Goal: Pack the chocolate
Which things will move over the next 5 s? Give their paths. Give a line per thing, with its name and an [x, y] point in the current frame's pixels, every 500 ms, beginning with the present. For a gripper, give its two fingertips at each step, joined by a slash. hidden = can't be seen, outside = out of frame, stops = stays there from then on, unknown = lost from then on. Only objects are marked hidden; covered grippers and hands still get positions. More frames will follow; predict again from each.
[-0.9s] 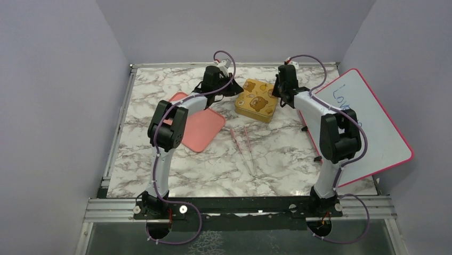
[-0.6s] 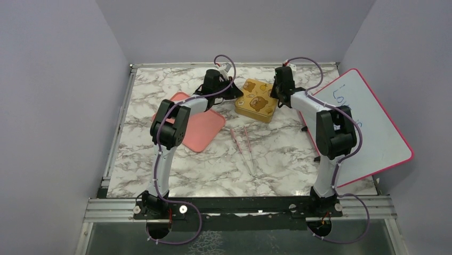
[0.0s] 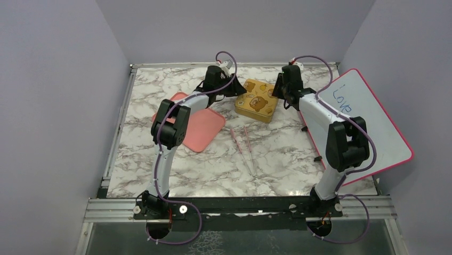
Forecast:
robot's left gripper: [240, 91]/[245, 90] [240, 91]/[243, 91] [245, 93]/[248, 92] [243, 93]/[246, 93] [242, 92]/[245, 92] [244, 82]/[245, 82] [251, 77]/[252, 77] [251, 83]/[251, 83] [247, 88]/[247, 88] [246, 102]/[246, 102] [232, 84]/[246, 86]
robot's right gripper: [276, 91]/[284, 93] [271, 101]/[278, 103] [270, 103]/[280, 108] [272, 104]/[276, 107] [268, 104]/[278, 108] [279, 91]/[280, 91] [276, 90]/[276, 90] [277, 90]/[277, 90] [273, 110]/[273, 110] [273, 113]/[278, 114] [269, 116]/[285, 116]

